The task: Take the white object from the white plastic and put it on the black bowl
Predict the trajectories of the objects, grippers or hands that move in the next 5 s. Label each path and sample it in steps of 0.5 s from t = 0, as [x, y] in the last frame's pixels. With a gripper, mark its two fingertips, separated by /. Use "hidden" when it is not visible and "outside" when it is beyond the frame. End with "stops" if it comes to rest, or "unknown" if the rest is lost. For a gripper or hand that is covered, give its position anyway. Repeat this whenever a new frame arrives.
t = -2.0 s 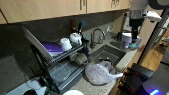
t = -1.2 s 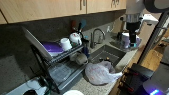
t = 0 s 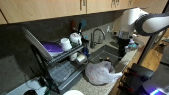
white plastic bag with red print: [101, 73] [101, 73] [101, 73] [101, 73] [101, 73] [100, 73] [101, 73] [101, 73] [103, 75] [102, 77] [102, 76]
gripper: [119, 54]/[119, 60] [118, 54]/[119, 59] [116, 58]/[116, 63] [112, 67]/[112, 71] [110, 70]/[110, 73] [108, 69]/[108, 69] [109, 68]/[108, 69] [111, 76]/[111, 77] [115, 88]/[115, 89] [114, 90]/[114, 91] [108, 84]/[108, 85]

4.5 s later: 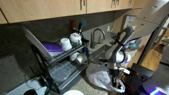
gripper: [114, 91]/[114, 91] [108, 84]/[108, 85] [107, 81]/[107, 82] [109, 78]/[109, 79] [107, 75]/[107, 76] [105, 75]/[105, 75] [105, 82]/[105, 82] [107, 87]/[107, 87] [105, 85]/[106, 85] [101, 79]/[101, 82] [104, 81]/[104, 85]

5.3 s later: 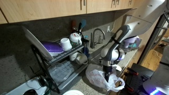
white plastic bag with red print: [103, 78] [104, 79] [103, 79] [103, 78] [101, 77] [101, 76] [101, 75] [101, 76] [101, 77] [100, 77] [99, 76]
gripper: [106, 83]/[106, 87] [110, 85]/[110, 89] [110, 84]/[110, 88] [107, 81]/[106, 85] [105, 77]/[103, 82] [103, 76]/[100, 80] [103, 74]/[100, 78] [105, 77]/[102, 80] [104, 79]/[102, 82] [101, 78]/[101, 78] [100, 74]/[100, 74]

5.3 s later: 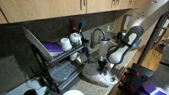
gripper: [101, 72]/[100, 74] [101, 73]/[101, 73] [101, 73]/[101, 73] [101, 73]/[101, 74] [100, 73]/[99, 74] [99, 74]/[99, 74] [98, 73]/[98, 73] [96, 69]/[96, 69] [97, 69]/[97, 69] [98, 70]/[98, 70] [98, 73]/[97, 74]

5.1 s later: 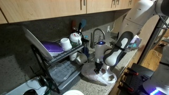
small white object with orange cap: hidden hidden hidden hidden hidden [99, 73] [102, 73] [104, 74] [109, 75] [114, 79] [113, 84]
gripper: [98, 73]/[97, 74] [98, 72]/[95, 75] [96, 73]/[96, 74] [95, 71]/[95, 71] [96, 69]/[96, 70] [99, 72]/[99, 73] [101, 73]/[101, 74] [103, 74]/[103, 74] [108, 76]/[108, 76] [114, 79]/[114, 79] [111, 85]/[112, 85]

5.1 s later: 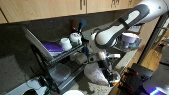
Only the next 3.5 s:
small white object with orange cap: [112, 84] [116, 93] [118, 94] [118, 94] hidden hidden hidden hidden
gripper: [111, 86]/[111, 86] outside outside outside outside outside outside outside

